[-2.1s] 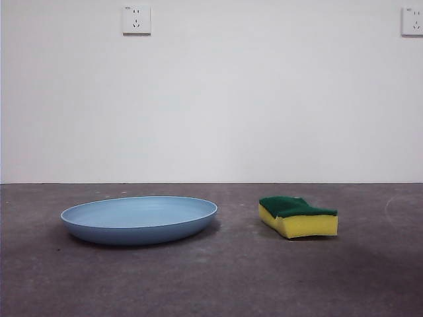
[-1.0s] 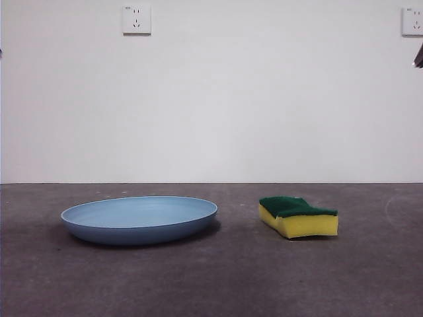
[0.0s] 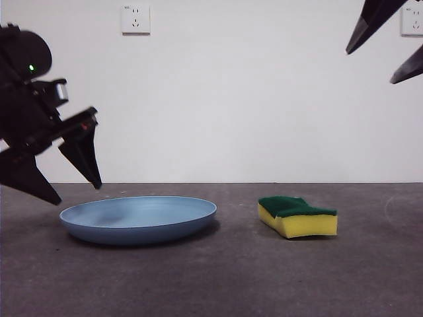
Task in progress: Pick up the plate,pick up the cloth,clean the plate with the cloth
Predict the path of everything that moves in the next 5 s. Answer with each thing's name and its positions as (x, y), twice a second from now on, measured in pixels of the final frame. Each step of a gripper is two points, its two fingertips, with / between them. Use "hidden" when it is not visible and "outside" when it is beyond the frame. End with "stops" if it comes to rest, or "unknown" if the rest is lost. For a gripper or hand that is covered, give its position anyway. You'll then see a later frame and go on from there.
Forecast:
blue plate: (139, 220) (139, 220) (139, 219) (145, 203) (115, 115) (108, 106) (110, 121) (173, 143) (199, 132) (198, 135) (205, 130)
yellow and green sponge: (298, 217) (298, 217) (298, 217) (298, 217) (298, 217) (295, 220) (285, 171) (223, 94) (181, 140) (223, 126) (239, 133)
left gripper: (98, 188)/(59, 203) (103, 201)/(65, 216) (103, 212)/(68, 222) (92, 189)/(84, 187) (63, 97)/(56, 96) (56, 86)/(50, 86) (59, 101)/(52, 100) (118, 121)/(112, 120) (141, 109)/(135, 108) (139, 112)/(132, 111) (145, 106)/(139, 106)
right gripper: (348, 53)/(391, 82) (334, 50)/(379, 81) (334, 51)/(378, 82) (313, 85)/(354, 112) (281, 184)/(314, 187) (290, 211)/(303, 211) (285, 164)/(294, 164) (224, 81)/(234, 83) (182, 125)/(192, 126) (223, 116)/(231, 116) (238, 123)/(247, 124)

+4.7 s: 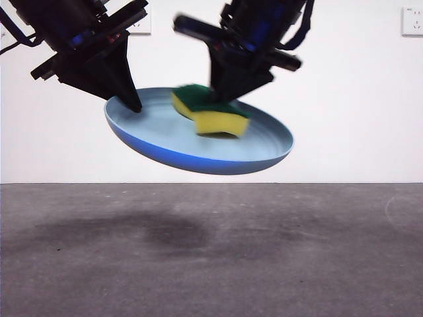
blue plate: (199, 131) (209, 130) (186, 144) (165, 191) (153, 218) (150, 221) stops
yellow and green sponge: (210, 111) (263, 150) (226, 73) (251, 17) (281, 55) (295, 187) (298, 217) stops
left gripper: (139, 111)/(132, 110) (150, 103)/(144, 103) (132, 115)/(126, 114) (116, 171)/(110, 171) (122, 167)/(90, 164) (108, 54)/(60, 57) (97, 41)/(49, 45) (92, 45)/(47, 49) (67, 36)/(17, 17) outside outside
right gripper: (213, 100)/(222, 102) (257, 141)/(268, 142) (225, 65)/(234, 66) outside (286, 73)/(295, 73) (293, 179)/(302, 179) (276, 216)/(325, 211) (277, 146)/(323, 150) (317, 28)/(321, 30) (328, 22)/(332, 25) (347, 46)/(350, 51)

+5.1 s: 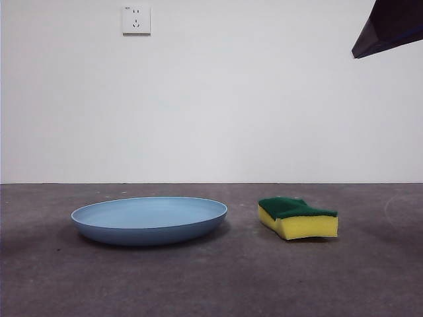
right gripper: (352, 53)/(356, 58) (352, 53)/(356, 58) (352, 53)/(356, 58) (352, 53)/(356, 58) (352, 53)/(356, 58) (352, 53)/(356, 58) (364, 46)/(367, 51) (406, 21)/(410, 26) outside outside outside

